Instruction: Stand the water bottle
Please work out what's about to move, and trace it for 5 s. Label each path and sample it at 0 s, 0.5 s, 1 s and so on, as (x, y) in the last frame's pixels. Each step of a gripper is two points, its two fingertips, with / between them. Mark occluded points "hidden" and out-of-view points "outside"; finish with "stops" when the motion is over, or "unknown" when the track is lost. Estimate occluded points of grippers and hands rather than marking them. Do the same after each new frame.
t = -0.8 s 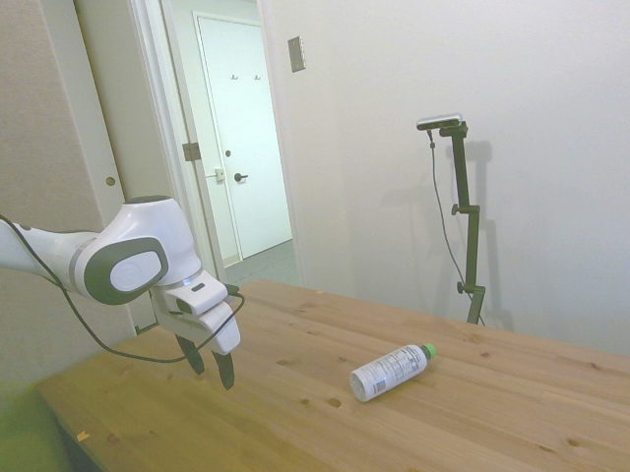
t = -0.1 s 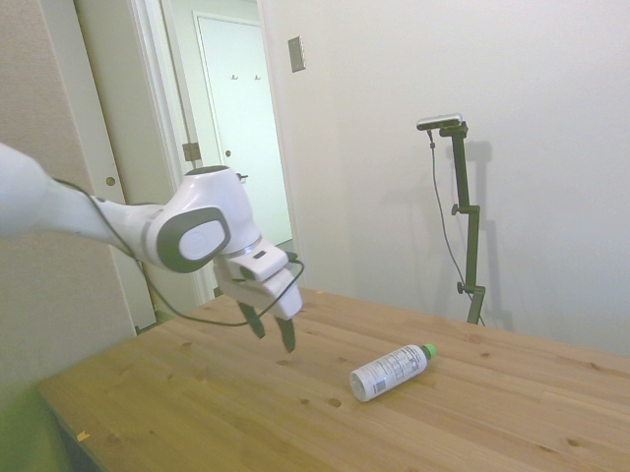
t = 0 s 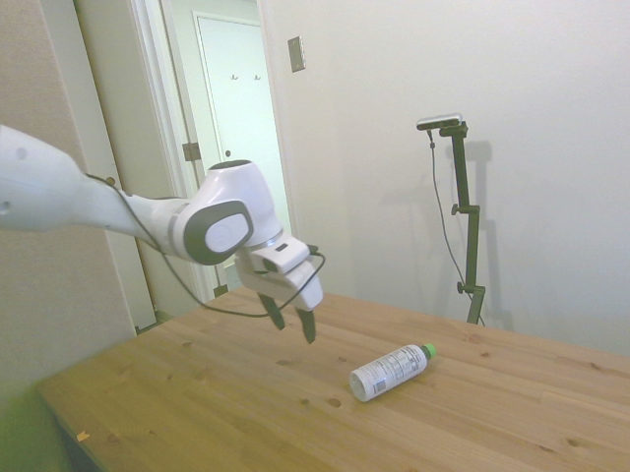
white water bottle with green cap: (392, 372) (392, 372) (392, 372) (392, 372) (392, 372) (391, 372) (386, 372) (379, 358) (362, 321) (347, 302) (336, 298)
gripper: (316, 336)/(289, 324) (406, 322)/(377, 310) (440, 341)/(412, 325) (437, 353)/(411, 336) (439, 364)/(414, 345) (437, 363)/(414, 347) (432, 362)/(418, 352) (421, 345)/(413, 340) (389, 287)/(382, 284) (355, 255)/(348, 254) (330, 257)/(324, 257)

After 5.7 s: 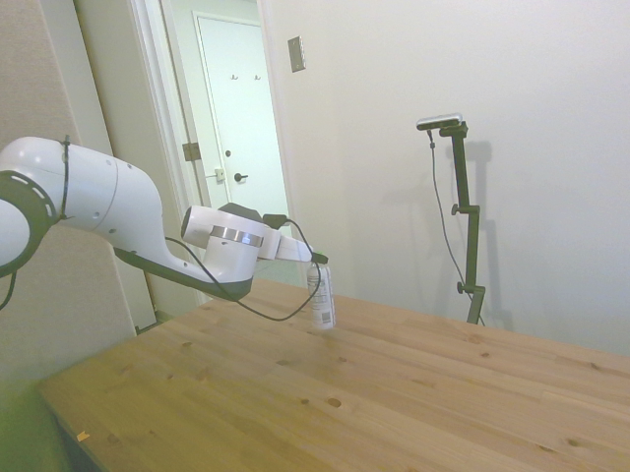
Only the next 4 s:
gripper: (323, 258)/(318, 257) (324, 260)/(319, 258) (323, 265)/(318, 264) (325, 266)/(319, 265) (329, 263)/(315, 259) (295, 255)/(276, 248) (236, 272)/(217, 267) (223, 293)/(200, 286) (218, 316)/(192, 308)

